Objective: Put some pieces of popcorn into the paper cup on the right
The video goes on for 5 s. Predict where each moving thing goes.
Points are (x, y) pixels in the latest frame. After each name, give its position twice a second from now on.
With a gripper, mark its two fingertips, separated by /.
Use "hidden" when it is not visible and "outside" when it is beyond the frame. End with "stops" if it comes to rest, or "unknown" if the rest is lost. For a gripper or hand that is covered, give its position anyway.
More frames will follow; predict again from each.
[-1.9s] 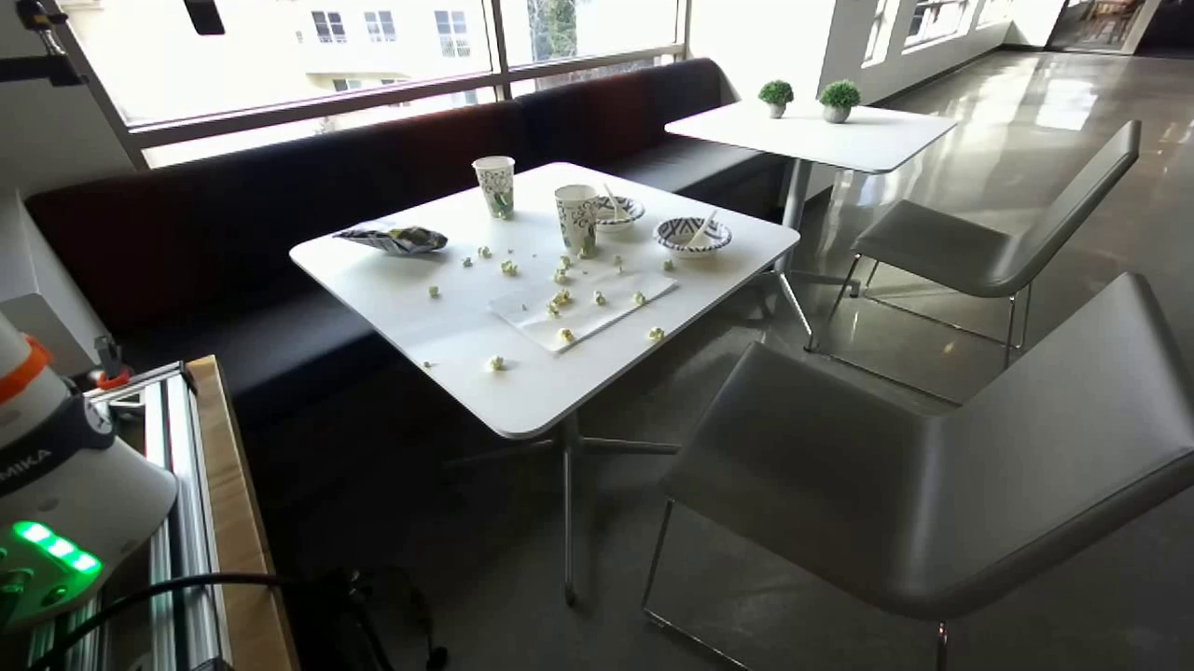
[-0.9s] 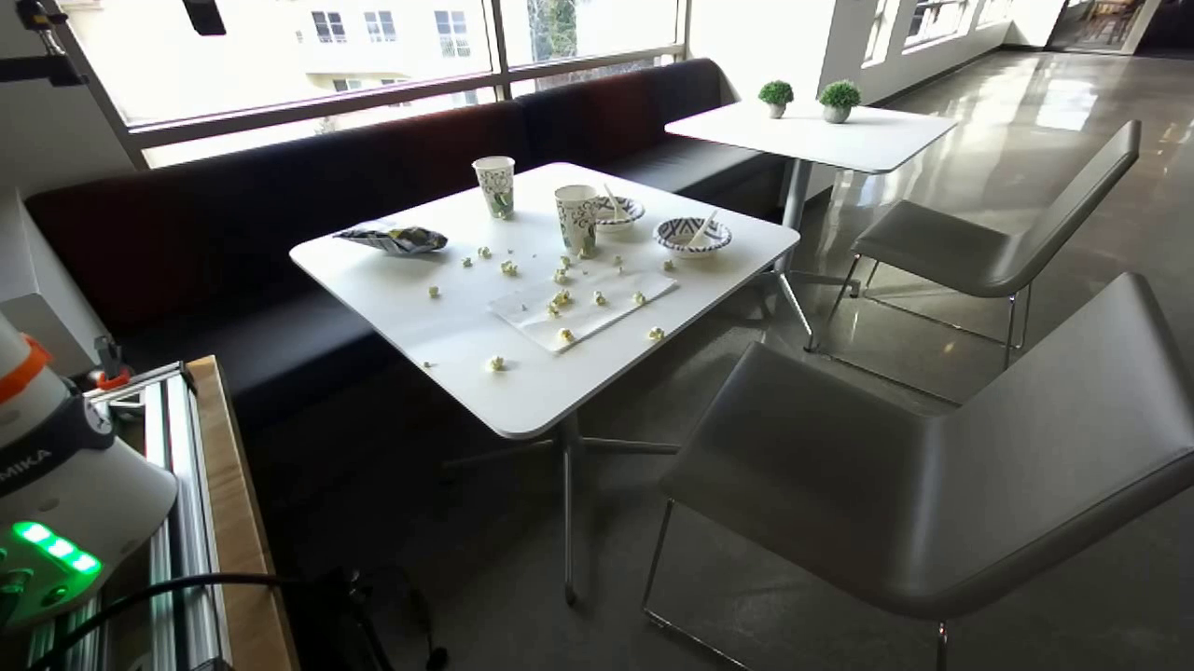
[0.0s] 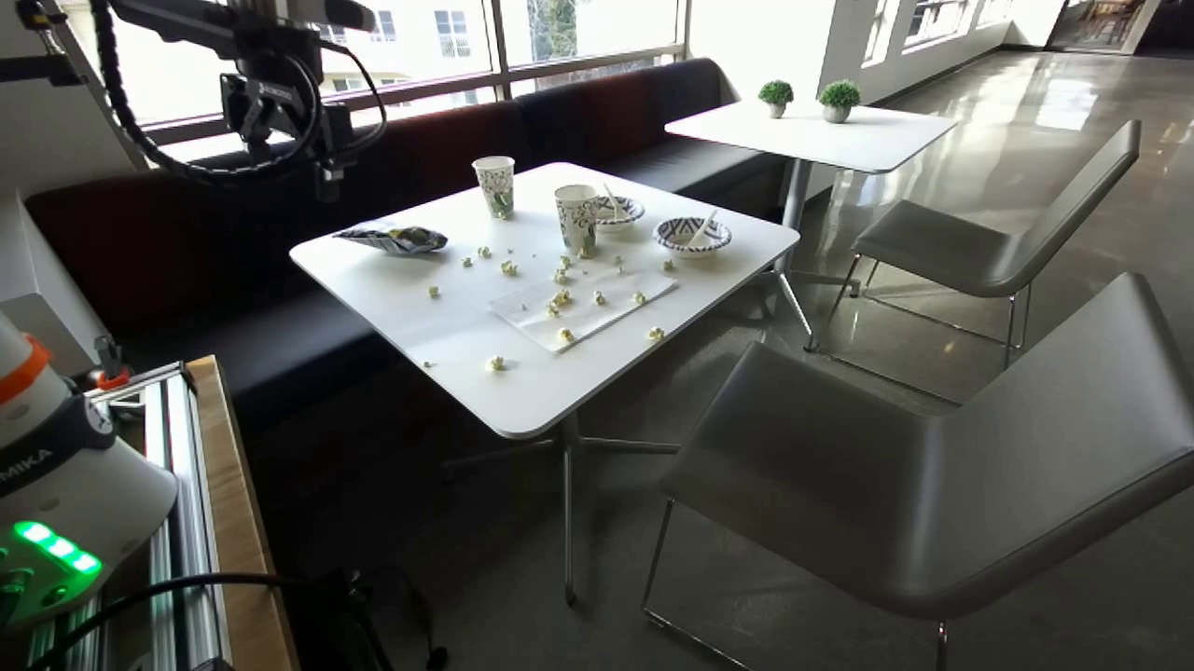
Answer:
gripper: (329, 201)/(268, 180) (405, 261)/(359, 242) (433, 275)/(397, 256) (434, 270)/(397, 252) (438, 266)/(404, 249) (445, 284)/(426, 273) (448, 294)/(430, 284) (450, 292)/(436, 284) (444, 293)/(427, 284) (438, 292)/(425, 286) (434, 291)/(425, 286)

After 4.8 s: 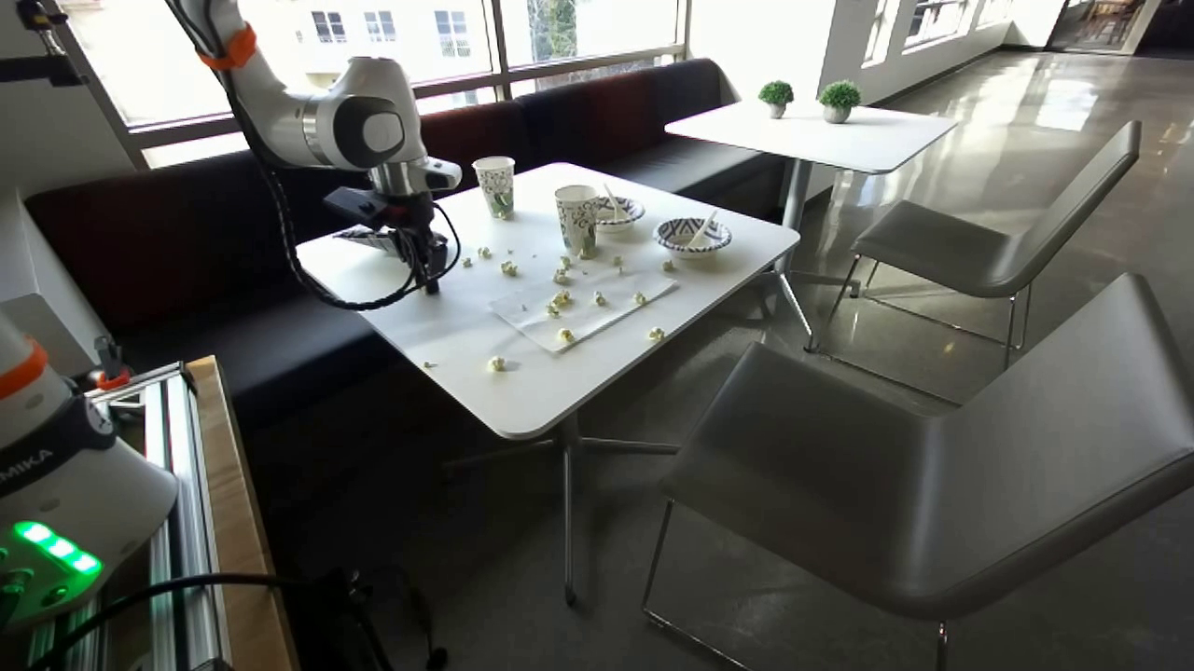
gripper: (435, 291)/(425, 286) (434, 291)/(424, 287) (432, 291)/(424, 287) (430, 290)/(423, 287) (433, 275)/(428, 274) (462, 231)/(460, 231) (506, 169)/(503, 170) (554, 157)/(551, 157) (581, 181)/(578, 181) (589, 191)/(568, 190) (575, 191)/(542, 186)

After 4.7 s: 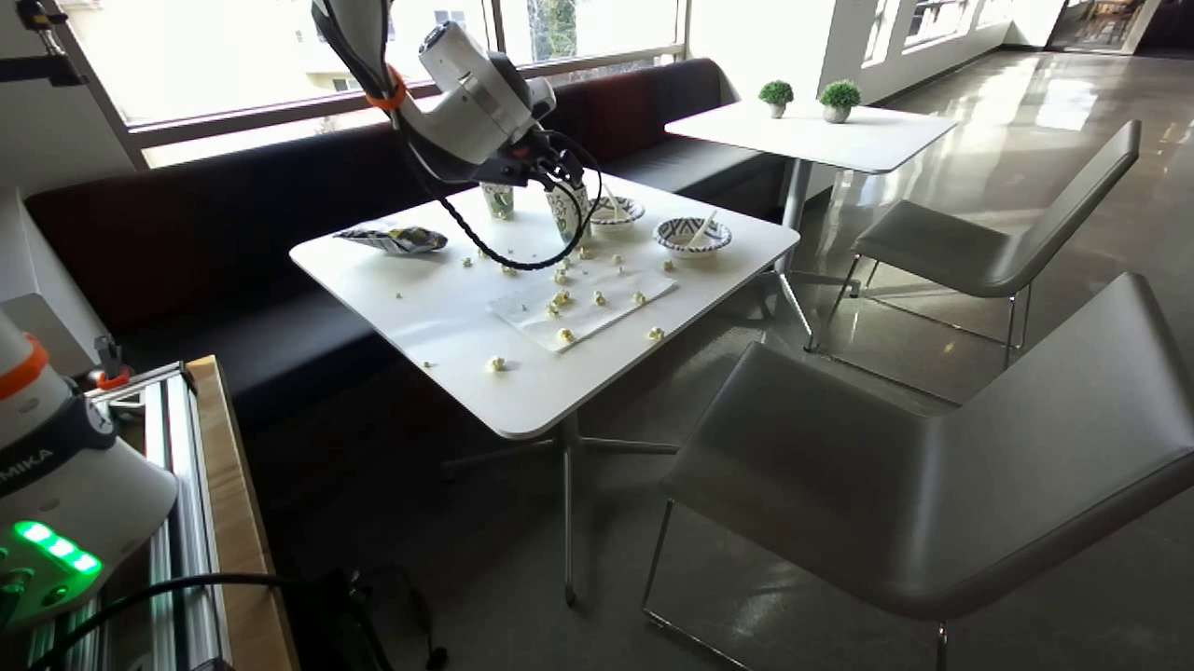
gripper: (582, 191)/(554, 189) (570, 192)/(537, 186) (565, 191)/(531, 184) (563, 193)/(530, 185) (532, 172)/(502, 167) (470, 207)/(448, 199) (425, 271)/(405, 259) (415, 294)/(395, 281) (411, 299)/(393, 287) stops

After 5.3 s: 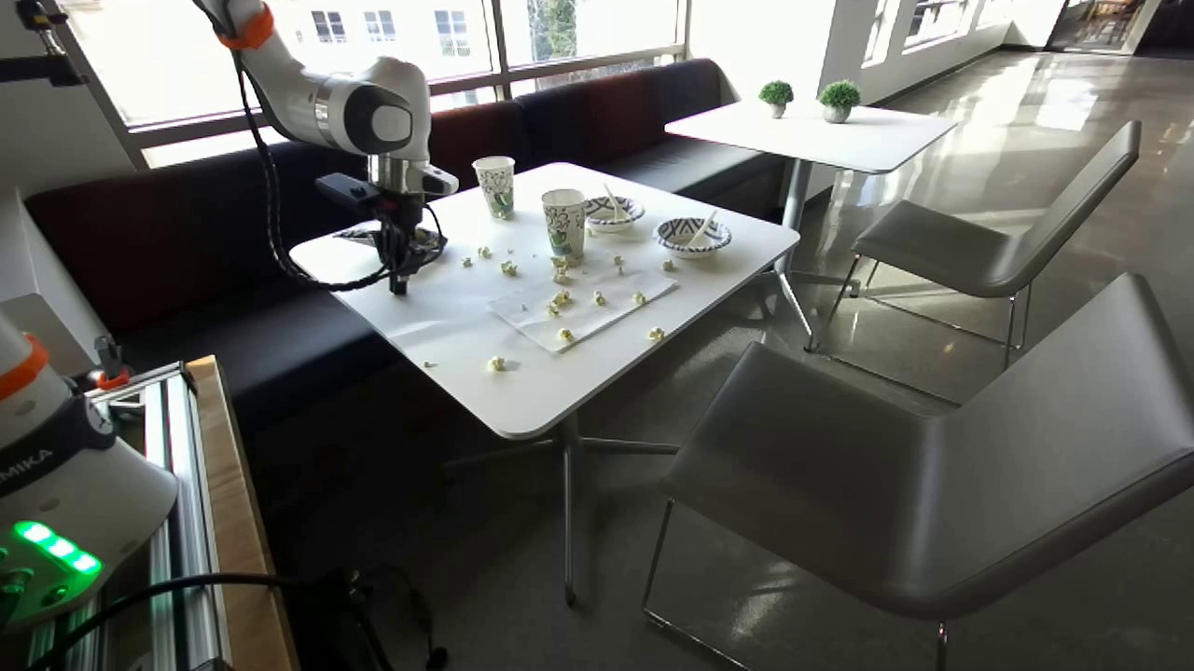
gripper: (402, 294)/(399, 291) (399, 293)/(397, 291) (399, 290)/(397, 289) (406, 269)/(405, 268) (411, 255)/(409, 254) (410, 278)/(404, 274) (409, 288)/(403, 284) (407, 290)/(399, 286) (399, 293)/(394, 290) stops

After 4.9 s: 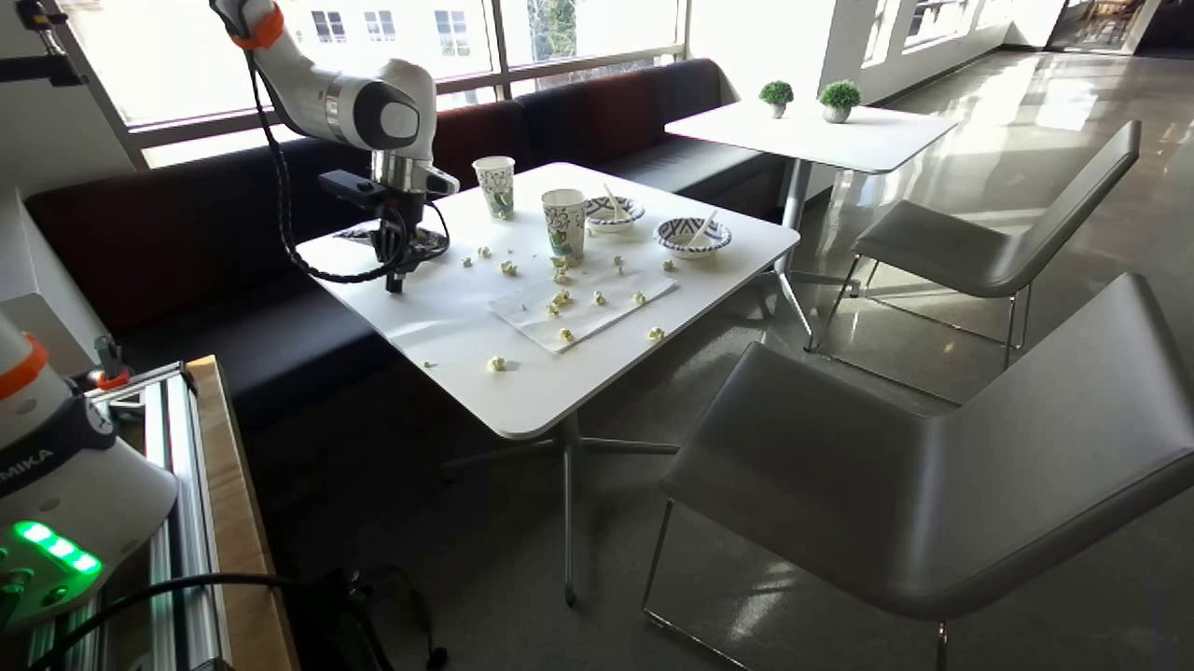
gripper: (398, 292)/(396, 291) (396, 291)/(395, 291) (408, 275)/(407, 274) (467, 221)/(466, 220) (512, 146)/(512, 146) (550, 154)/(549, 154) (556, 167)/(542, 167) (572, 169)/(540, 168) (586, 185)/(553, 180) (595, 206)/(564, 193) (598, 221)/(570, 199)

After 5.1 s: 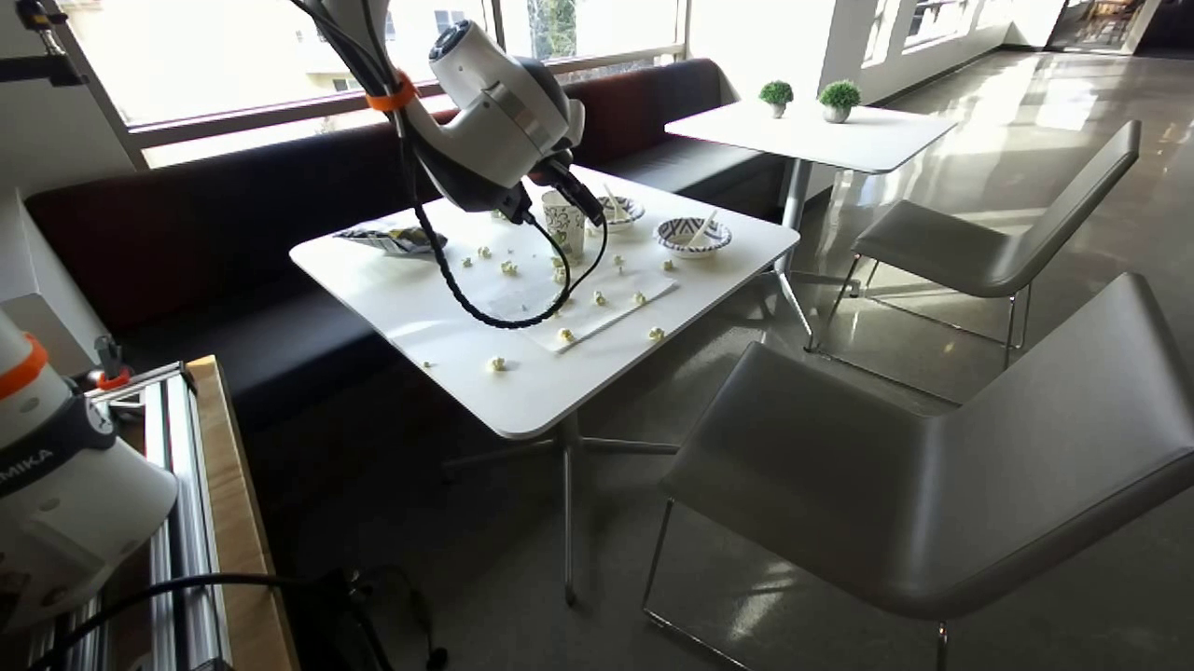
gripper: (599, 221)/(571, 199) (601, 233)/(578, 203) (599, 237)/(580, 200) (574, 241)/(560, 204) (554, 255)/(545, 217) (537, 243)/(531, 204) (548, 218)/(546, 176) (566, 234)/(563, 191) (561, 239)/(556, 197) (561, 248)/(557, 206) (559, 268)/(558, 228)

